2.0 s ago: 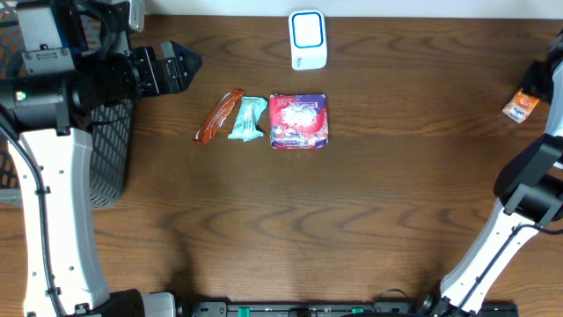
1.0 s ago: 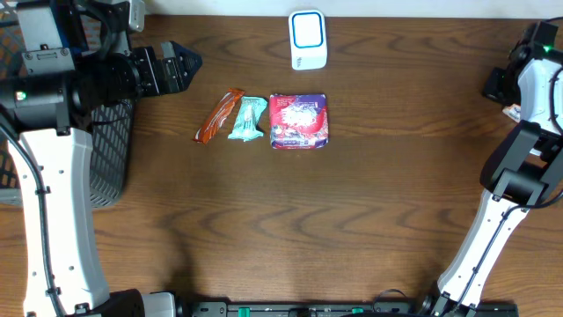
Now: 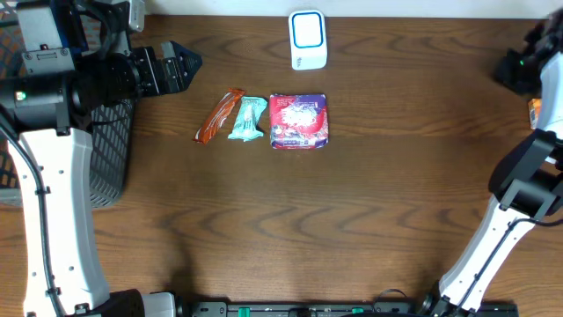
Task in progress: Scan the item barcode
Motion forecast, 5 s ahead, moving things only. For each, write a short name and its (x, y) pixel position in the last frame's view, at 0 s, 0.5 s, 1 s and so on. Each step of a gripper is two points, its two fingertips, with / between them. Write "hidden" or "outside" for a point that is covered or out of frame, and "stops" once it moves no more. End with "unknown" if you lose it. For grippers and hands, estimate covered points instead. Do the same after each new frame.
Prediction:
pink and purple square pack: (298, 122) (298, 122) (298, 122) (300, 121) (311, 118) (321, 114) (365, 114) (371, 114) (338, 114) stops
robot's right gripper: (486, 71)/(498, 78) (374, 71)/(402, 84) (315, 90)/(349, 91) (310, 103)/(339, 103) (310, 125)/(323, 126) (341, 110)/(342, 110) (395, 91)/(395, 91) (372, 105)/(384, 100) (289, 114)/(311, 105) (334, 87)/(349, 85) (343, 111)/(343, 111)

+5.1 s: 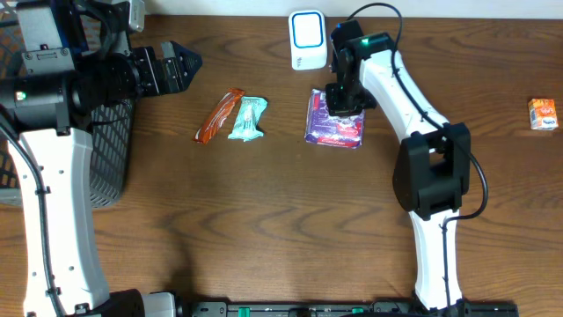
pink and purple square pack: (334, 118) (318, 127) (318, 127) (318, 127) (317, 127) (317, 127) (330, 122) (361, 110) (376, 112) (355, 117) (332, 120)
robot's right gripper: (341, 115)/(341, 115) (319, 118)/(330, 116) (337, 103)/(376, 99) (336, 126)/(365, 130) (338, 121)/(356, 130) (329, 123)/(343, 127) (335, 128)/(336, 128) (375, 100)/(375, 100) (392, 106)/(393, 106) (317, 115)/(341, 107) (311, 97)/(352, 88)

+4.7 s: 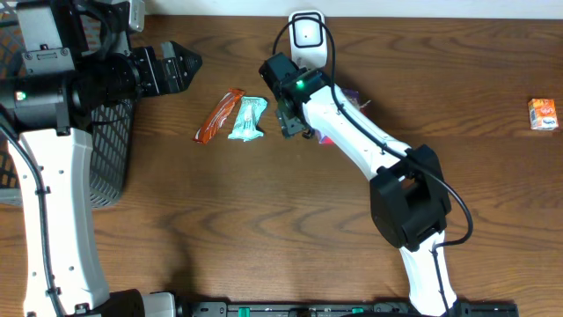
pink and purple square pack: (340, 116) (326, 122) (326, 122) (326, 122) (324, 119) (319, 110) (321, 31) (309, 28) (339, 31) (387, 39) (503, 71)
robot's right gripper: (295, 123)/(331, 109) (331, 91)/(372, 87) (349, 97)/(381, 102) (337, 112)/(357, 119) (333, 127)/(334, 128) (332, 104)/(333, 104) (332, 33)/(333, 34) (321, 33)/(322, 34) (343, 30)/(344, 31) (414, 45)/(415, 46) (521, 82)/(522, 84)

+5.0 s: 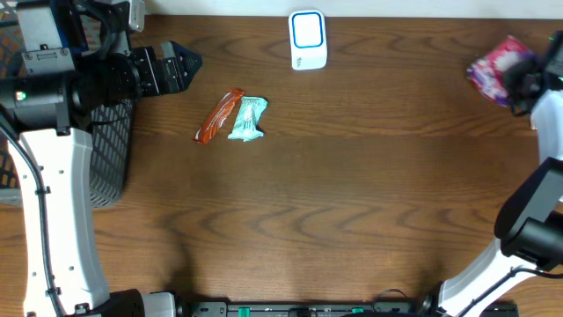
small orange box: (543, 114) (543, 114) (546, 115) (547, 115) (547, 115) (547, 115) (550, 115) (555, 116) stops
pink and purple square pack: (503, 71) (489, 89) (500, 99) (506, 102) (508, 100) (508, 100) (514, 99) (523, 98) (528, 98) (524, 98) (521, 99)
robot's right gripper: (521, 82)/(522, 84) (518, 82)/(526, 96) (494, 87)/(502, 94) (446, 85)/(450, 88) (459, 101)/(464, 103) (471, 115)/(478, 117) (471, 103)/(477, 106) (497, 108)/(501, 110) (480, 78)/(490, 83) (378, 69)/(406, 79) (324, 78)/(352, 84)

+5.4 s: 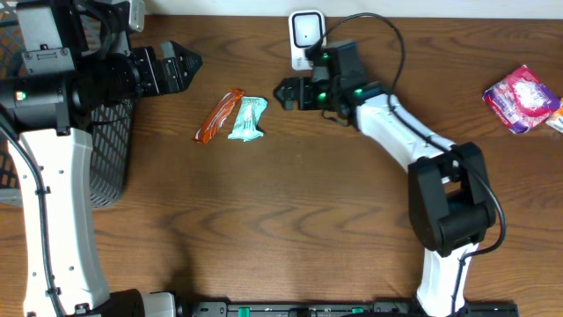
teal snack packet: (248, 118) (248, 118) (248, 118) (248, 118) (252, 117) (254, 118) (255, 124) (257, 131) (261, 130) (284, 123) (308, 125)
robot's right gripper: (277, 92)/(308, 91) (258, 99)/(294, 99) (256, 100)/(291, 102) (241, 117)/(269, 120) (249, 125)/(250, 125) (260, 119)/(260, 119) (257, 127)/(257, 127) (261, 136)/(261, 136) (265, 134)/(265, 134) (290, 131)/(290, 131) (300, 128)/(300, 128)

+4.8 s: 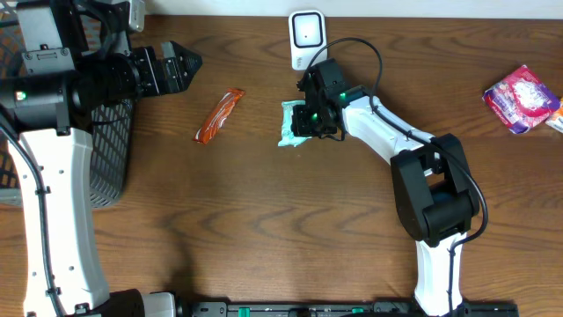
teal snack packet: (295, 123) (329, 127) (337, 123) (339, 123) (336, 125) (334, 124) (327, 121) (311, 119) (305, 120) (296, 124) (299, 127)
robot's right gripper: (295, 128)/(295, 128) (334, 131)/(334, 131) (346, 123)/(346, 123) (346, 122)/(347, 122) (337, 123)/(341, 123) (329, 124)/(342, 124) (312, 119)/(326, 119) (299, 119)/(312, 119) (293, 122)/(306, 121) (282, 127)/(294, 125) (280, 124)/(305, 119)

